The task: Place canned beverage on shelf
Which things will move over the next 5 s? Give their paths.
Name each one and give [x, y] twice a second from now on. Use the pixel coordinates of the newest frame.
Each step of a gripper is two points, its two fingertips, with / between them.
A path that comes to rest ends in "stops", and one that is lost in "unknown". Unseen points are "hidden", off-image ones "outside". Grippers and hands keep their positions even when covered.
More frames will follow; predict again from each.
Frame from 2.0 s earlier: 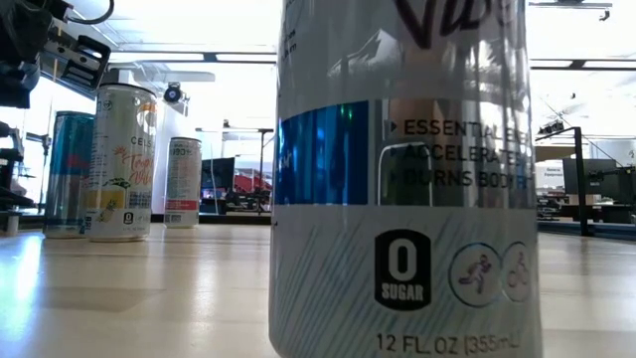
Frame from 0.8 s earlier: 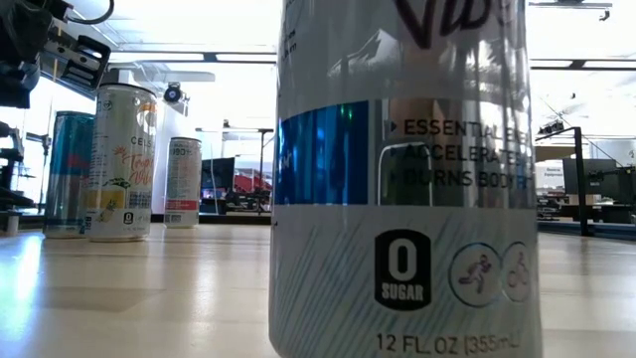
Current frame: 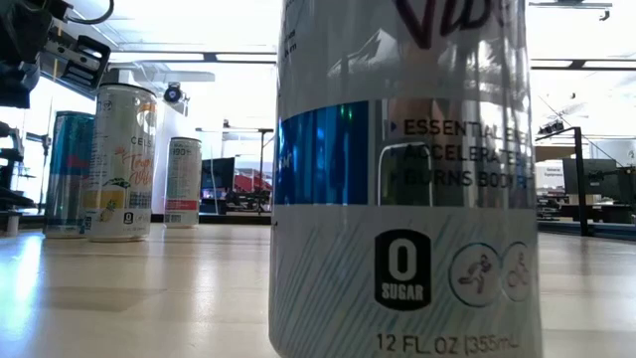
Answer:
robot's right gripper: [427, 103]/[449, 102] [427, 106]/[453, 105] [431, 96]/[459, 95] [441, 97]/[469, 95] [437, 94]/[465, 92] [439, 73]/[467, 76] [420, 31]/[446, 52] [386, 13]/[416, 54] outside/[383, 16] [371, 9]/[393, 26] [346, 60]/[366, 65]

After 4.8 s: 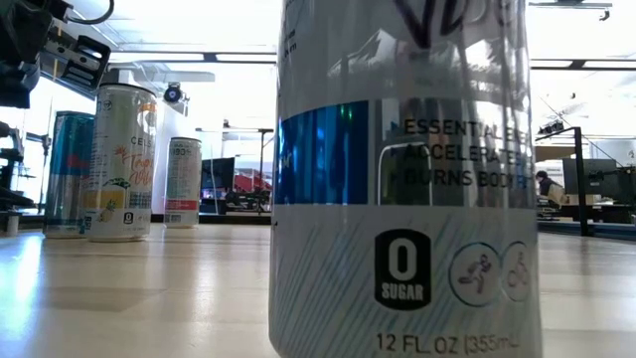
robot's right gripper: [368, 33]/[388, 39] [341, 87]/[362, 94] [345, 91]/[370, 107] [345, 52]/[371, 80] [340, 42]/[360, 75] [348, 61]/[361, 88] [347, 82]/[355, 104] [347, 97]/[358, 114] [342, 104]/[359, 121] stops

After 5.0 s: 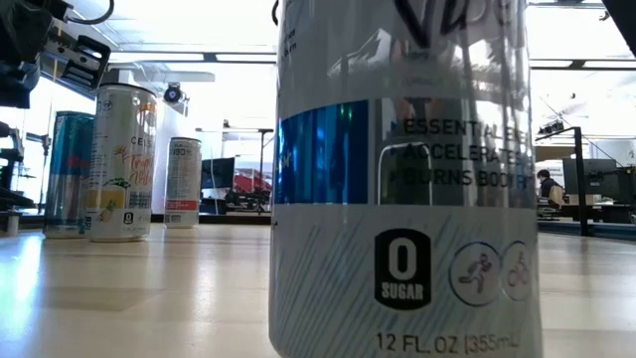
robot's right gripper: [344, 103]/[362, 119] [372, 106]/[401, 118] [397, 103]/[420, 108] [395, 94]/[417, 99] [445, 105]/[474, 114] [462, 120]/[498, 130] [454, 120]/[490, 131] [452, 119]/[487, 131] [476, 122]/[511, 128] [464, 128]/[497, 131] [456, 130]/[489, 133]

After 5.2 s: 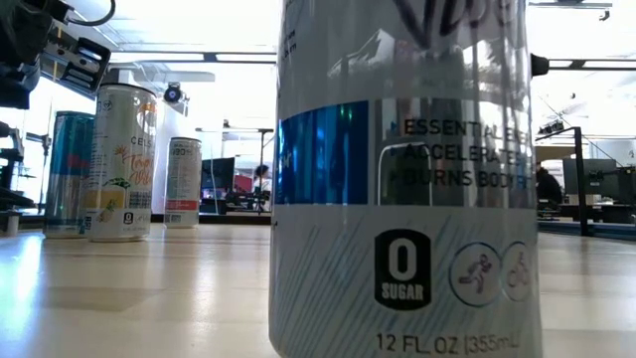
robot's right gripper: [452, 129]/[483, 134] [453, 130]/[508, 134] [456, 98]/[512, 115] [457, 112]/[507, 128] [449, 121]/[499, 137] [446, 124]/[490, 137] [443, 121]/[473, 133] [421, 25]/[451, 38] [401, 26]/[429, 30] [401, 62]/[427, 64] [399, 87]/[423, 87]

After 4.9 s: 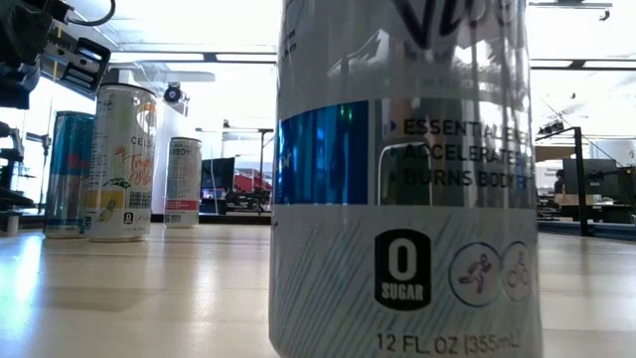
robot's right gripper: [402, 83]/[427, 82] [390, 95]/[413, 95] [386, 95]/[408, 96] [387, 93]/[413, 94] [385, 99]/[411, 99] [384, 96]/[411, 95] [384, 96]/[410, 95] [381, 99]/[417, 96] [389, 107]/[427, 104] [393, 111]/[435, 104] [408, 61]/[458, 75]

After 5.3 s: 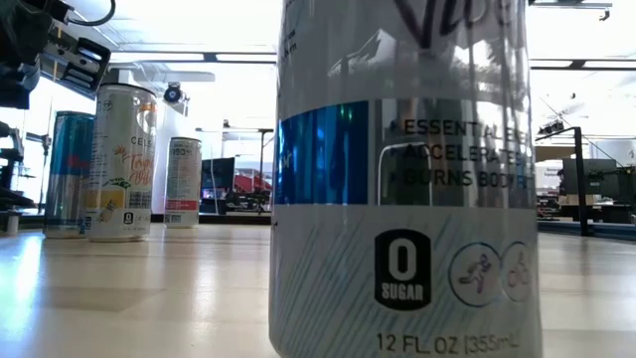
robot's right gripper: outside/[500, 20] outside outside outside [501, 3]/[519, 44] [528, 58]/[531, 101] [529, 52]/[533, 115] outside/[396, 17] [383, 1]/[375, 79] outside/[398, 41] outside/[428, 12]

